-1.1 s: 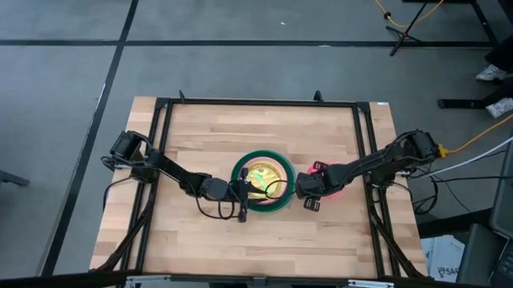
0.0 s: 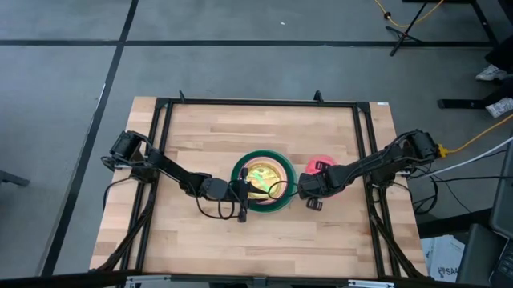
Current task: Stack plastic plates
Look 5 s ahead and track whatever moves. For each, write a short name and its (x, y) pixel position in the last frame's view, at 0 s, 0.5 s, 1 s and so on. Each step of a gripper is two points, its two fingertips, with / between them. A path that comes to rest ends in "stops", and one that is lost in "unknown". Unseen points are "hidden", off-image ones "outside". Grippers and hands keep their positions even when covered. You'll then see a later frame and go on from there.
translucent pink plastic plate: (323, 174) (317, 162) (311, 155) (292, 155) (273, 167) (262, 178) stops
robot's left gripper: (268, 194)/(268, 199) (268, 194)/(268, 199) (268, 194)/(268, 199) (267, 199)/(266, 204) (263, 206)/(263, 212) (263, 207)/(262, 212) (263, 206)/(263, 212) (263, 206)/(263, 212) (264, 200)/(264, 206) (261, 183)/(260, 189) (230, 154)/(231, 159)
robot's right gripper: (310, 189)/(311, 185) (314, 182)/(314, 182) (312, 170)/(312, 170) (297, 170)/(297, 170) (284, 186)/(284, 185) (275, 194)/(275, 194) (273, 193)/(273, 193) (277, 195)/(274, 188) (297, 186)/(295, 178) (313, 168)/(313, 160) (320, 160)/(321, 152)

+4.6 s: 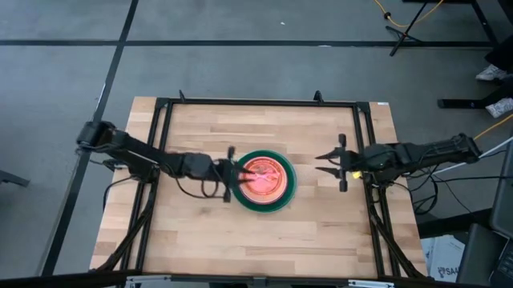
robot's left gripper: (256, 175)/(256, 181) (226, 154)/(227, 158) (211, 150)/(212, 154) (205, 152)/(205, 152) stops
robot's right gripper: (315, 168)/(315, 159) (320, 159)/(320, 151) (320, 159)/(321, 151) (331, 158)/(331, 158) (323, 163)/(323, 163) stops

